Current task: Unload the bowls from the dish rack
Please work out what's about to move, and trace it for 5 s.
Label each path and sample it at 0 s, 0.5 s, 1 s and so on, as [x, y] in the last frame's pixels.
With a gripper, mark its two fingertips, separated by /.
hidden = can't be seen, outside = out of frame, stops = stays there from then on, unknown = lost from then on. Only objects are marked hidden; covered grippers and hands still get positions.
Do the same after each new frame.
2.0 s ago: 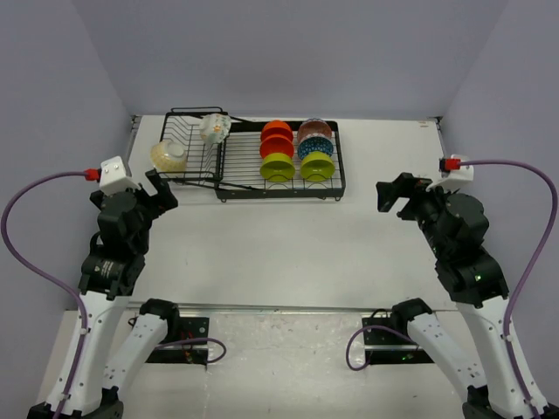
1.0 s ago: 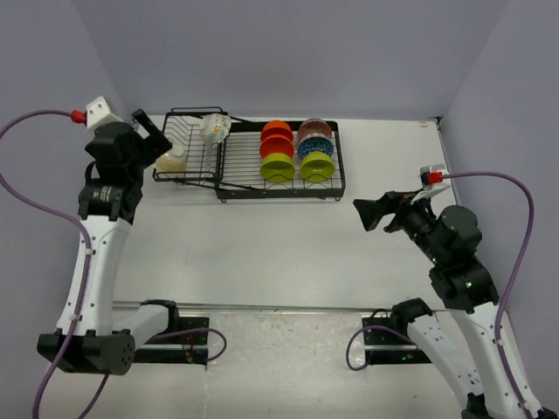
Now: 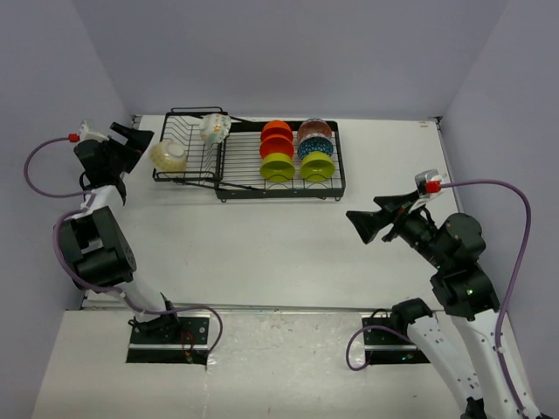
yellow patterned bowl: [169, 156] [169, 156] [169, 156] [169, 156] [169, 156] [170, 156] [172, 156] [176, 155] [180, 155] [182, 155] [190, 155]
robot's left gripper: [139, 151]/[151, 133] [144, 151]/[155, 134] [148, 157]/[158, 139] [154, 157]/[160, 140] [158, 155]/[161, 142] [159, 153]/[160, 144] [160, 152]/[160, 147] [161, 150]/[161, 147] [167, 147]/[167, 144] [169, 147]/[169, 143] [180, 147]/[181, 143]

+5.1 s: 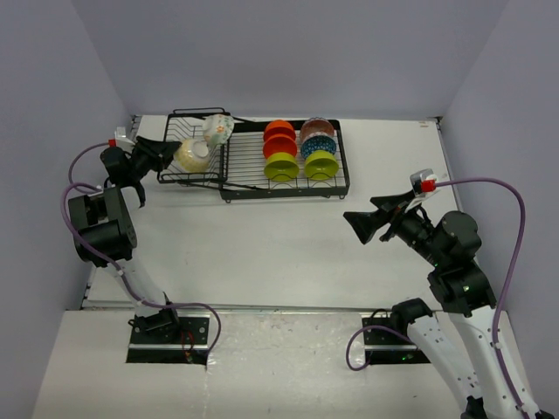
yellow patterned bowl: [191, 155] [192, 155] [200, 155] [194, 154] [215, 103] [268, 178] [245, 239] [240, 246] stops
robot's left gripper: [180, 148]/[181, 143] [181, 148]/[182, 144] [197, 147]/[197, 143] [196, 144]/[196, 144] [216, 101]/[216, 101] [285, 217]/[285, 217] [254, 247]/[254, 247] [248, 247]/[265, 256] [253, 218]/[284, 229] [170, 173]/[207, 165] [149, 207]/[184, 196]
robot's right gripper: [346, 212]/[370, 198] [345, 211]/[370, 198] [345, 211]/[370, 198] [345, 211]/[370, 198] [345, 211]/[370, 198] [371, 199]/[402, 194] [368, 198]/[398, 194] [366, 199]/[396, 194] [364, 200]/[393, 194] [353, 201]/[380, 194] [322, 177]/[340, 177]

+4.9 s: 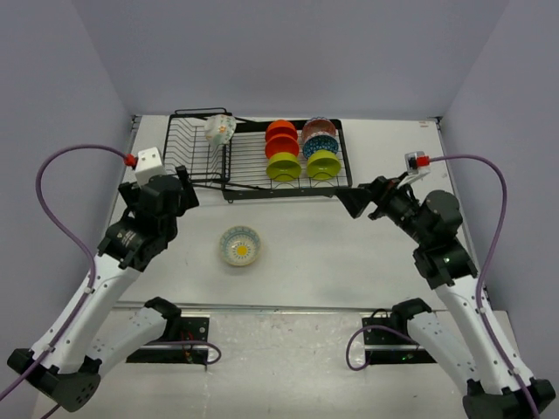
robot's left gripper: [148, 198]/[184, 187] [126, 205]/[159, 186] [124, 205]/[156, 186] [127, 203]/[160, 186] [131, 201]/[164, 185] [133, 200]/[166, 185] [138, 198]/[171, 184] [139, 197]/[173, 185] [141, 197]/[175, 185] stops
robot's right gripper: [336, 189]/[358, 185] [282, 148]/[299, 151] [242, 104]/[261, 114] [233, 115]/[251, 125] [224, 119]/[238, 129] [222, 125]/[232, 134] [221, 124]/[229, 131] [219, 126]/[225, 133] stops

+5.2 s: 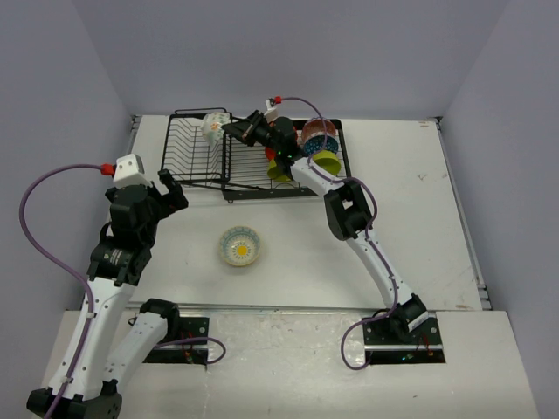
white floral bowl: [215, 128] [214, 130] [214, 131] [212, 133] [211, 115] [231, 131] [254, 152] [259, 171] [257, 195] [255, 211] [252, 222]
robot's left gripper: [145, 197]/[179, 185] [145, 197]/[179, 186] [144, 197]/[178, 186] [141, 197]/[175, 185] [137, 198]/[171, 185] [128, 200]/[162, 184] [125, 200]/[158, 184] stops
robot's right gripper: [222, 128]/[222, 129] [222, 127]/[222, 127] [221, 128]/[221, 128] [221, 129]/[221, 129] [222, 111]/[222, 112] [240, 124]/[240, 124] [261, 137]/[261, 137] [265, 159]/[265, 159] [260, 179]/[260, 179] [252, 204]/[252, 204] [249, 214]/[249, 214]

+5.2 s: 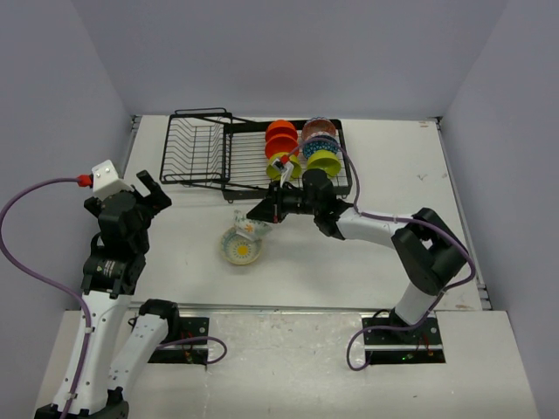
white floral bowl: [252, 225] [246, 234] [241, 243] [243, 242] [245, 240] stops
robot's left gripper: [123, 201]/[156, 184] [123, 200]/[157, 184] [124, 200]/[157, 184] [124, 200]/[157, 184] [126, 201]/[159, 185] [127, 201]/[160, 185] [127, 201]/[160, 185] [130, 200]/[164, 185] [141, 205]/[174, 192] stops
robot's right gripper: [247, 215]/[247, 215] [237, 228]/[237, 227] [231, 243]/[232, 242] [231, 246]/[233, 243] [232, 249]/[232, 249] [236, 255]/[238, 252] [233, 257]/[241, 247] [239, 224]/[257, 207] [284, 175]/[300, 154] [283, 166]/[288, 148] [284, 156]/[285, 151]

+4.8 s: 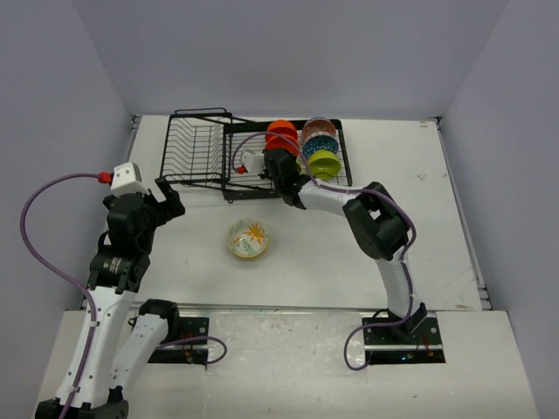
lime green bowl: [284, 168] [284, 167] [282, 164] [280, 155] [286, 154] [304, 218] [295, 236] stops
robot's left gripper: [143, 204]/[176, 193] [143, 204]/[176, 193] [143, 204]/[176, 193] [143, 204]/[176, 193] [139, 204]/[172, 192] [125, 207]/[158, 192] [128, 206]/[161, 192] [128, 206]/[162, 192] [132, 205]/[166, 192] stops
robot's right gripper: [283, 159]/[285, 152] [286, 152]/[287, 149] [287, 149]/[288, 147] [283, 143]/[284, 142] [308, 133]/[310, 132] [317, 226]/[318, 226] [309, 238]/[311, 237] [310, 225]/[327, 222] [328, 170]/[348, 148] [327, 161]/[334, 149] [324, 157]/[327, 151]

